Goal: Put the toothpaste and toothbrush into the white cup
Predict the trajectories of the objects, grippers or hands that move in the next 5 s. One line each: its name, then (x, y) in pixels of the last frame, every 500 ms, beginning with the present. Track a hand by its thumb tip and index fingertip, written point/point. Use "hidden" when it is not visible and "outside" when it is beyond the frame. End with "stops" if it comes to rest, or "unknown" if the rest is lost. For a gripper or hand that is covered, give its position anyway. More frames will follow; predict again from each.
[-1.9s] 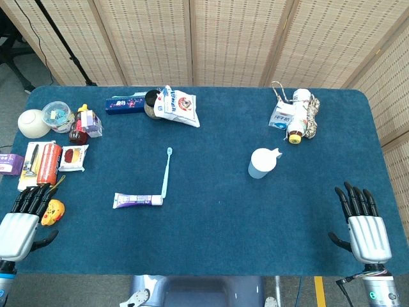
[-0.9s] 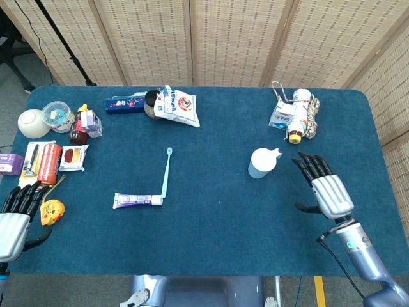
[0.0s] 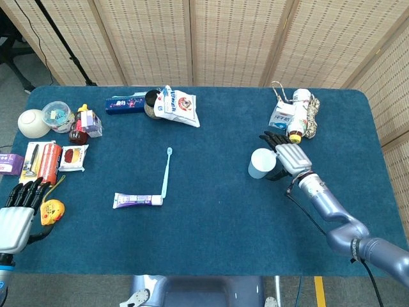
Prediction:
white cup: (263, 163) (259, 165) (231, 181) (197, 197) (187, 204) stops
left robot hand: (54, 224)/(50, 182) (52, 224)/(48, 182) (52, 226)/(49, 183) (50, 226)/(47, 183) (49, 226)/(46, 183) (49, 226)/(46, 184) (58, 223)/(57, 180) (83, 215)/(89, 173) (115, 211)/(127, 173) (134, 208)/(148, 173) (141, 203)/(150, 182)
right robot hand: (267, 178)/(259, 136) (259, 177)/(253, 148) (234, 195)/(221, 167) (202, 209)/(185, 182) (192, 216)/(175, 189) (194, 216)/(171, 186) (227, 201)/(204, 165) (293, 195)/(285, 153) (325, 207)/(329, 163) (332, 208)/(341, 165) (331, 208)/(340, 165)

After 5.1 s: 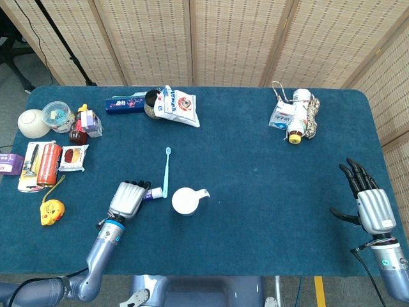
purple and white toothpaste tube: (139, 197) (135, 193) (150, 185) (171, 187) (186, 189) (191, 194) (192, 198) stops
left robot hand: (142, 201)/(150, 184) (139, 198)/(144, 181) (150, 191)/(157, 175) (171, 194)/(172, 175) (188, 196)/(186, 176) (194, 198)/(192, 179) (191, 199)/(190, 175) (171, 190)/(174, 158) (150, 179)/(167, 159) (157, 180)/(169, 174) (165, 183)/(174, 178)
right robot hand: (330, 209)/(339, 165) (329, 209)/(338, 165) (328, 209)/(337, 165) (327, 210)/(334, 166) (325, 209)/(333, 166) (324, 210)/(331, 166) stops

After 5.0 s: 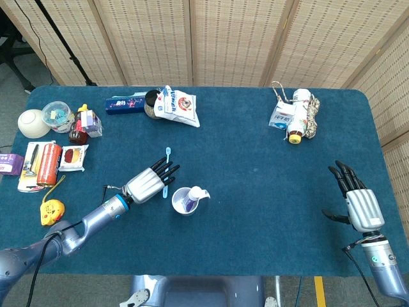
light blue toothbrush: (167, 173) (167, 173) (167, 173) (167, 173) (167, 173) (167, 173) (167, 173) (167, 173) (167, 169) (164, 168) (157, 170)
left robot hand: (165, 183)/(174, 178) (167, 183)/(177, 179) (169, 183)/(179, 179) (169, 183)/(178, 179) (169, 183)/(178, 179) (169, 183)/(178, 179) (169, 183)/(178, 180) (170, 182)/(178, 179) (170, 178)/(178, 172) (165, 173)/(173, 165) (159, 173)/(165, 167)
right robot hand: (322, 210)/(328, 167) (322, 210)/(328, 167) (322, 210)/(328, 167) (321, 210)/(327, 168) (321, 210)/(327, 168) (321, 211)/(327, 168) (320, 210)/(327, 168) (320, 211)/(326, 168) (319, 212)/(325, 168) (317, 213)/(322, 169) (315, 215)/(318, 171)

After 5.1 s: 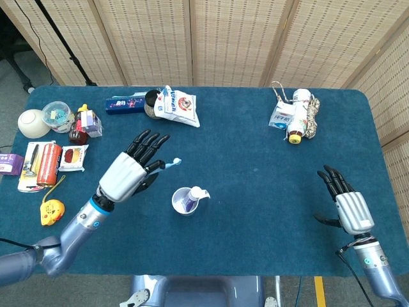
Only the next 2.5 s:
light blue toothbrush: (155, 171) (140, 191) (155, 204) (168, 206) (172, 207) (172, 207)
left robot hand: (157, 173)/(164, 168) (141, 194)/(148, 189) (154, 207)/(161, 203) (168, 209)/(174, 205) (168, 206)/(187, 185) (128, 196)/(140, 164)

